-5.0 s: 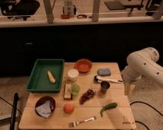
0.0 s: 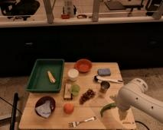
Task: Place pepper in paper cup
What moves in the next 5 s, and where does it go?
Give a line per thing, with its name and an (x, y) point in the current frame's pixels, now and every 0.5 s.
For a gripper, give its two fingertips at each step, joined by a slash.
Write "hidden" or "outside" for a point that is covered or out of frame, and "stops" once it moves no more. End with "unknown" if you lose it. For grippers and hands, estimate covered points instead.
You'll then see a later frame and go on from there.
green chili pepper: (108, 108) (108, 108) (108, 108) (108, 108) (108, 108) (108, 108) (108, 108) (107, 110) (108, 109) (108, 106) (109, 104)
robot's right gripper: (122, 119)/(110, 98) (121, 122)/(109, 101) (120, 124)/(108, 104) (120, 125)/(107, 105) (120, 127)/(107, 107) (120, 128)/(107, 107) (118, 122)/(107, 103) (113, 117)/(107, 105) (110, 109)/(109, 108) (110, 106)/(110, 105) (110, 102)/(109, 101)

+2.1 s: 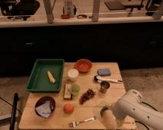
green chili pepper: (108, 108) (108, 108) (108, 108) (107, 110) (108, 109) (108, 106) (108, 103) (106, 100) (103, 97) (101, 94) (98, 91)
robot's right gripper: (120, 127)/(106, 107) (119, 126)/(107, 106) (117, 122)/(107, 103) (112, 115)/(108, 106) (110, 109)/(109, 107) (110, 105)/(110, 104) (110, 100)/(109, 99) (108, 93)/(107, 92) (104, 91)/(104, 90) (101, 87)/(100, 86) (98, 84)/(97, 83)

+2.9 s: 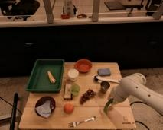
green chili pepper: (109, 104) (106, 101) (104, 98) (101, 95) (98, 92) (96, 89) (93, 85) (90, 82) (88, 79) (85, 76) (83, 73)
robot's right gripper: (110, 102)/(109, 101) (108, 94)/(107, 94) (105, 91)/(104, 90) (102, 88)/(101, 87) (98, 84)/(97, 83) (96, 81)/(95, 80) (93, 78)/(92, 77) (90, 76)/(89, 75) (87, 74)/(86, 74) (84, 73)/(83, 73) (80, 73)/(79, 72)

